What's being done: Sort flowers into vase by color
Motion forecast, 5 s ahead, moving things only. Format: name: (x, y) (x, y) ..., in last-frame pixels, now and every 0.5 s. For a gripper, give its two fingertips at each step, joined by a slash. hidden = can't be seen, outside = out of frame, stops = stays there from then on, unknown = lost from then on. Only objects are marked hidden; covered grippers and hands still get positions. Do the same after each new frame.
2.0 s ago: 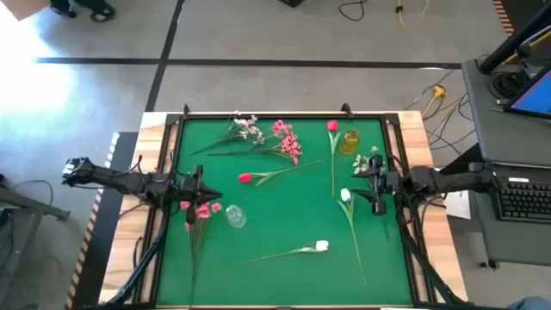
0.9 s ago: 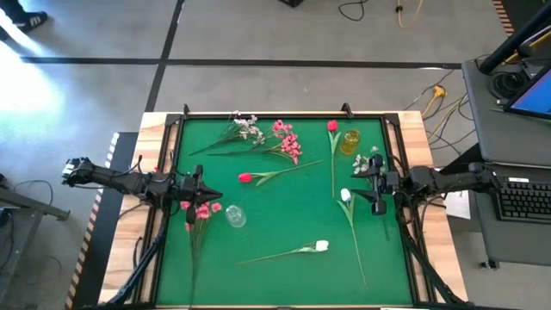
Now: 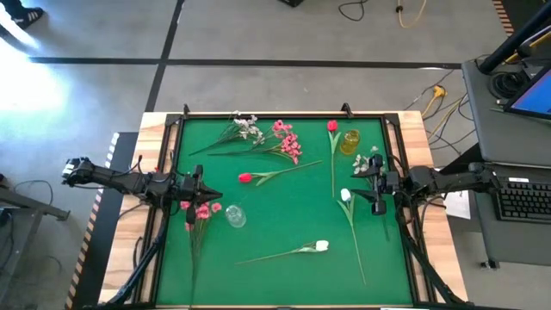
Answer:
robot's left gripper: (222, 196)/(222, 196) (222, 196)/(222, 196) (213, 184)/(213, 184) (201, 174)/(201, 174) (226, 159)/(226, 159) (240, 170)/(240, 170) (249, 147)/(249, 147) (253, 146)/(253, 148) (252, 140)/(253, 150) (252, 144)/(254, 153) (253, 149)/(254, 153)
robot's right gripper: (347, 193)/(346, 181) (348, 191)/(347, 179) (348, 177)/(349, 167) (349, 175)/(350, 165) (346, 171)/(347, 161) (336, 166)/(341, 157) stops

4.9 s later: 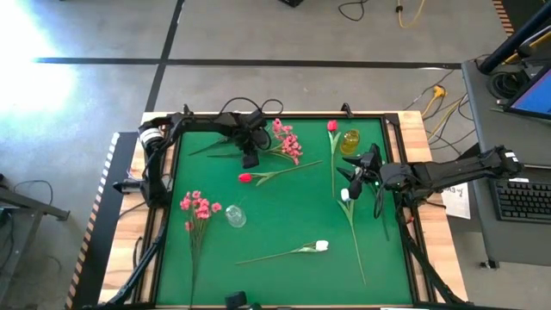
pink blossom sprig: (274, 145) (275, 146) (280, 149) (277, 147) (274, 146) (272, 149) (270, 151) (269, 152) (270, 152) (274, 148) (284, 140)
robot's left gripper: (252, 148)/(254, 155) (254, 150)/(254, 150) (261, 152)/(261, 152) (266, 139)/(266, 139) (257, 145)/(257, 145) (249, 156)/(249, 158) (253, 146)/(256, 159) (253, 149)/(256, 160) (253, 154)/(255, 162) (257, 151)/(257, 151) (274, 143)/(274, 143)

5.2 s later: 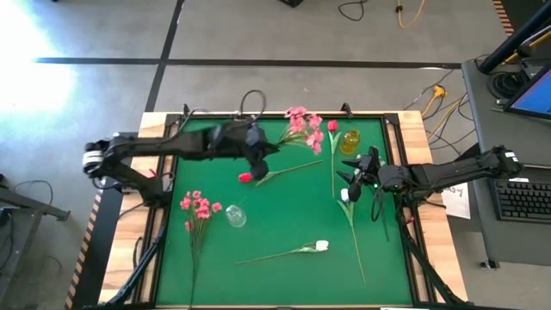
pink blossom sprig: (289, 138) (250, 143) (233, 163) (222, 175) (222, 170) (231, 173) (241, 176) (249, 180) (254, 186) (255, 191) (255, 191)
robot's left gripper: (277, 149)/(277, 149) (249, 160)/(249, 160) (240, 185)/(240, 185) (230, 191)/(230, 191) (226, 183)/(226, 183) (235, 191)/(235, 191) (242, 196)/(243, 199) (240, 191)/(243, 200) (238, 190)/(242, 201) (235, 192)/(239, 207) (226, 186)/(229, 199)

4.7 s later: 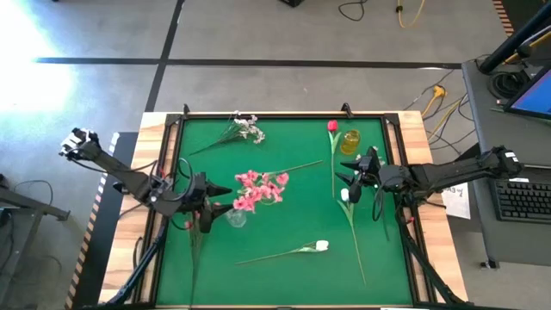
red tulip: (270, 175) (270, 175) (270, 175) (270, 175) (270, 175) (270, 175) (270, 175) (270, 175) (271, 174) (270, 166) (268, 144)
robot's left gripper: (232, 191)/(234, 205) (224, 176)/(229, 190) (215, 162)/(223, 174) (209, 158)/(218, 171) (208, 159)/(217, 172) (208, 158)/(217, 172) (208, 158)/(217, 171) (208, 158)/(217, 171) (208, 158)/(217, 171) (211, 155)/(219, 168) (214, 151)/(220, 168)
robot's right gripper: (335, 173)/(340, 164) (334, 176)/(338, 167) (322, 177)/(328, 161) (309, 182)/(313, 167) (299, 184)/(304, 170) (290, 179)/(293, 166) (279, 178)/(282, 167) (278, 177)/(280, 169) (279, 177)/(279, 176) (276, 170)/(276, 170) (278, 144)/(278, 144)

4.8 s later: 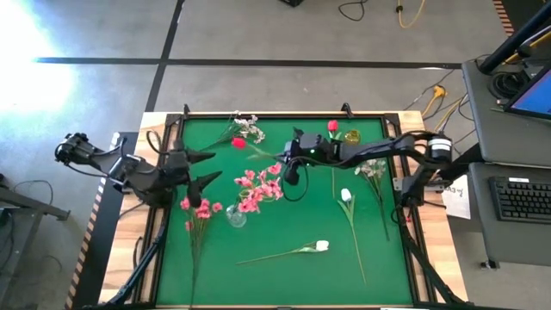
red tulip: (265, 154) (272, 130) (274, 112) (260, 121) (256, 124) (254, 123) (244, 126) (222, 141) (201, 155) (204, 165) (208, 175)
robot's left gripper: (216, 155)/(222, 171) (220, 156)/(222, 175) (236, 135)/(237, 152) (255, 129)/(253, 146) (271, 123)/(270, 141) (276, 130)/(276, 131) (264, 129)/(264, 129) (231, 135)/(231, 135) (217, 166)/(217, 166) (219, 183)/(219, 183) (222, 183)/(222, 183)
robot's right gripper: (275, 156)/(275, 156) (281, 127)/(281, 127) (289, 121)/(289, 121) (274, 127)/(274, 127) (271, 130)/(271, 130) (271, 133)/(271, 131) (274, 130)/(276, 116) (285, 135)/(288, 117) (286, 140)/(288, 124) stops

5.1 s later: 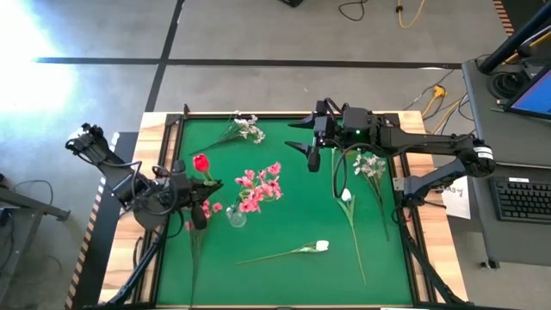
red tulip: (208, 177) (216, 189) (223, 200) (218, 199) (214, 199) stops
robot's left gripper: (222, 183)/(222, 183) (223, 184)/(224, 186) (223, 186)/(227, 199) (212, 182)/(217, 202) (203, 163)/(210, 183) (214, 162)/(223, 183) (229, 156)/(239, 174) (226, 153)/(236, 171) (214, 148)/(223, 166) (206, 146)/(215, 164) (205, 145)/(214, 164)
robot's right gripper: (286, 142)/(288, 126) (286, 143)/(289, 127) (286, 144)/(289, 127) (294, 144)/(297, 127) (304, 151)/(306, 136) (314, 166)/(315, 152) (324, 173)/(325, 161) (330, 188)/(333, 178) (348, 199)/(356, 191) (356, 209)/(365, 203) (349, 215)/(362, 207)

